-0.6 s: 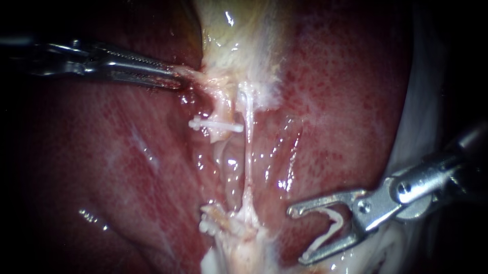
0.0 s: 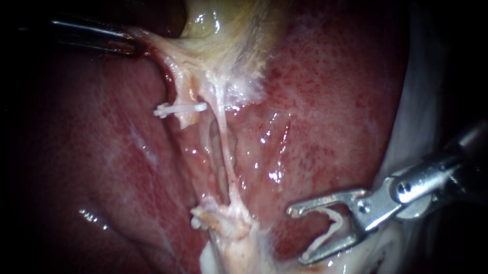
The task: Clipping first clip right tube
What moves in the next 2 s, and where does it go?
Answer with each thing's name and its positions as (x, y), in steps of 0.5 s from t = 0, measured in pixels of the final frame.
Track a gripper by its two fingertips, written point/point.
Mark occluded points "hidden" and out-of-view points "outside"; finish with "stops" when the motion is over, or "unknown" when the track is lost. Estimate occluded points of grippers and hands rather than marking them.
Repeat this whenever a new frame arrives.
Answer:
open white surgical clip: (325, 231) (280, 190) (264, 196) (248, 201) (236, 206)
right gripper: (289, 212)/(301, 260) (251, 173)/(251, 218) (233, 181)/(235, 224) (215, 189)/(219, 229) (201, 196)/(207, 234)

